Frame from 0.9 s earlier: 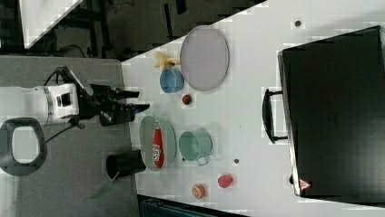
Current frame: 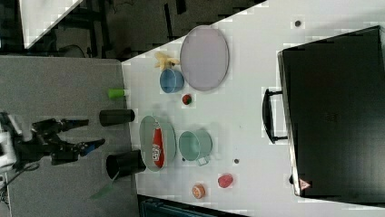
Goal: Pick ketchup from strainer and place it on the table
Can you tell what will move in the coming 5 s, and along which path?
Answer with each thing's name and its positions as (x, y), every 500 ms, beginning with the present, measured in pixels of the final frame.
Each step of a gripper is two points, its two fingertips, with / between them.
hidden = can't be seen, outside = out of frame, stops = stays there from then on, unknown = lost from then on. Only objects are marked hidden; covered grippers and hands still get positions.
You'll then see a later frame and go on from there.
red ketchup bottle: (158, 146) (158, 146) (158, 146) (158, 146) (158, 146) (157, 146) (157, 145) (154, 145) (135, 145) (127, 129) (145, 108)
black robot gripper: (88, 122)/(105, 141) (103, 144)/(111, 153) (113, 156)/(115, 160) (131, 159)/(135, 161) (155, 160)/(160, 162) (156, 158)/(160, 159) (156, 156)/(161, 157) (154, 155)/(159, 156) (135, 157)/(139, 158) (128, 142)/(132, 143) (145, 124)/(150, 125)

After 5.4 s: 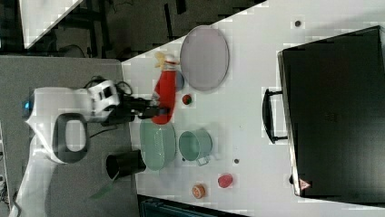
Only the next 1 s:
red ketchup bottle: (165, 93) (191, 103) (218, 112)
black robot gripper: (165, 110)/(170, 111) (190, 119)/(195, 121) (216, 127)/(220, 130)

